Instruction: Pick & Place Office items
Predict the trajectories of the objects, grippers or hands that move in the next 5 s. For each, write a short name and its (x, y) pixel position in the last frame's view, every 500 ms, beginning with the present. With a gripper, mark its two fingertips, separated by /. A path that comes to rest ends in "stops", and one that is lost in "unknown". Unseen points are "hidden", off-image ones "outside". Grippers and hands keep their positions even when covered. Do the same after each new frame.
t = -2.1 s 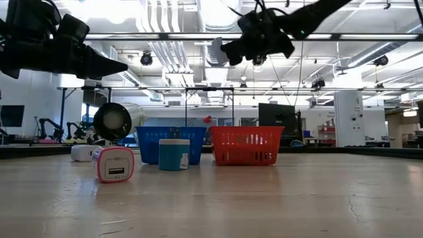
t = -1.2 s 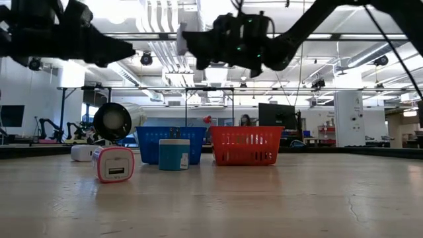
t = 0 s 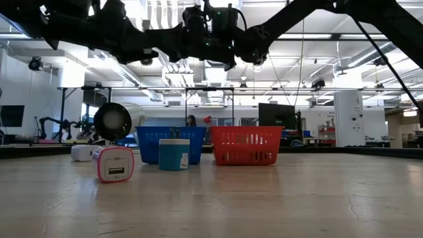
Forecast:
flat white eraser-like block: (147, 37) (147, 39) (144, 35) (119, 22) (107, 24) (102, 34) (100, 45) (107, 58) (143, 68) (179, 79) (178, 118)
robot's left gripper: (159, 54)/(159, 45) (159, 50)/(159, 46) (157, 46)/(155, 42) (130, 31)/(127, 26) (121, 33)/(116, 27) (117, 48)/(113, 43) (114, 57)/(110, 53) (115, 57)/(111, 54) (139, 18)/(138, 12) (182, 93)/(182, 90) (178, 137)/(176, 135)
robot's right gripper: (148, 29)/(146, 33) (148, 31)/(146, 35) (160, 23)/(157, 32) (212, 9)/(210, 14) (290, 5)/(289, 6) (318, 35)/(318, 35) (325, 42)/(325, 42) (323, 45)/(323, 45) stops

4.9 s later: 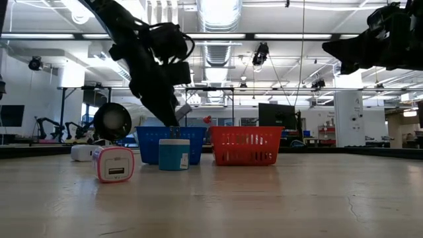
robot's left gripper: (179, 133)/(177, 131) (178, 145)/(175, 144) (178, 146)/(174, 143) (169, 73)/(163, 66) (131, 33)/(131, 33) (118, 54)/(117, 54) (112, 71)/(112, 71) (112, 71)/(112, 71) (113, 71)/(112, 70) (112, 74)/(112, 74) (112, 75)/(112, 75)
robot's right gripper: (323, 47)/(323, 47) (323, 47)/(323, 47) (323, 47)/(323, 47) (322, 48)/(322, 48) (322, 49)/(322, 49) (321, 53)/(321, 53) (315, 62)/(315, 62) (312, 67)/(312, 67) (297, 59)/(297, 60) (248, 51)/(242, 54) (215, 72)/(191, 77)

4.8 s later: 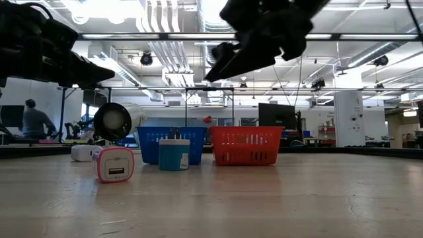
teal wall charger: (174, 153) (174, 153) (174, 153) (175, 141) (178, 122) hidden (260, 42) (260, 89) (237, 118) (232, 134) (235, 142)
robot's right gripper: (226, 72)/(212, 76) (194, 91)/(168, 93) (192, 147)/(166, 143) (188, 151)/(174, 150) (197, 65)/(181, 70) outside (269, 53)/(267, 56) (256, 88)/(256, 89) (231, 129)/(231, 128) (234, 135)/(233, 135) (234, 136)/(232, 135)

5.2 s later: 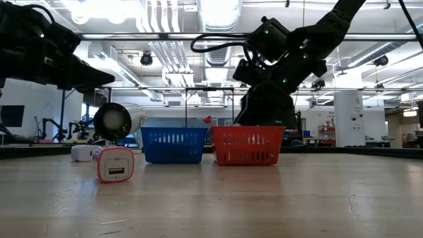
robot's left gripper: (112, 79)/(112, 79) (112, 80)/(112, 79) (112, 79)/(112, 79) (112, 79)/(112, 79) (112, 79)/(112, 79) (112, 80)/(112, 80) (112, 85)/(111, 85) (122, 60)/(122, 60) (113, 92)/(106, 91) (105, 125)/(75, 123) (102, 144)/(69, 145)
robot's right gripper: (233, 133)/(230, 132) (246, 81)/(244, 85) (305, 26)/(304, 27) (332, 15)/(332, 15) (335, 31)/(335, 31) stops

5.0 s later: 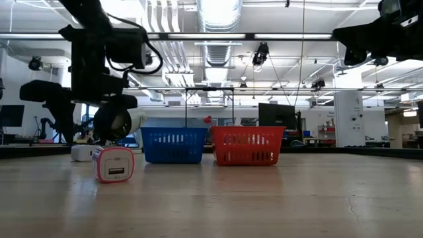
white wall charger: (87, 153) (87, 153) (91, 144) (111, 97) (130, 39) (119, 36) (113, 49) (113, 60) (114, 46) (132, 23) (173, 0)
robot's left gripper: (102, 144)/(69, 145) (99, 159)/(65, 160) (90, 160)/(69, 160) (121, 112)/(104, 112) (142, 38)/(129, 31) (126, 41)/(118, 34) (123, 54)/(116, 47) (122, 65)/(116, 59) (123, 51)/(117, 42) (140, 30)/(134, 18) outside
robot's right gripper: (334, 33)/(334, 33) (334, 33)/(334, 33) (334, 35)/(334, 35) (334, 35)/(334, 35) (334, 33)/(334, 33) (334, 33)/(334, 33) (332, 40)/(332, 40) (323, 49)/(323, 49) (311, 39)/(309, 39) (267, 27)/(265, 20) (236, 11)/outside

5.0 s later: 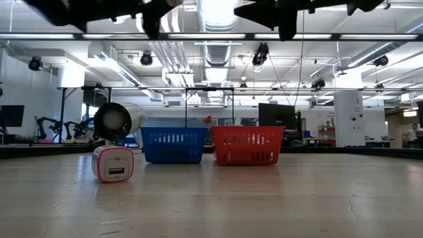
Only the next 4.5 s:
white wall charger: (173, 0) hidden hidden (215, 1) (223, 1) (237, 0) hidden hidden (344, 3) (343, 33)
robot's left gripper: outside outside outside (231, 0)/outside (231, 2)/outside (216, 8)/outside (158, 22)/(149, 7) (125, 31)/(124, 31) (120, 43)/(119, 42) (119, 47)/(119, 46)
robot's right gripper: (236, 11)/outside outside (223, 4)/outside (222, 6)/outside (221, 4)/outside outside outside outside outside/(338, 4) (353, 20)/(340, 31)

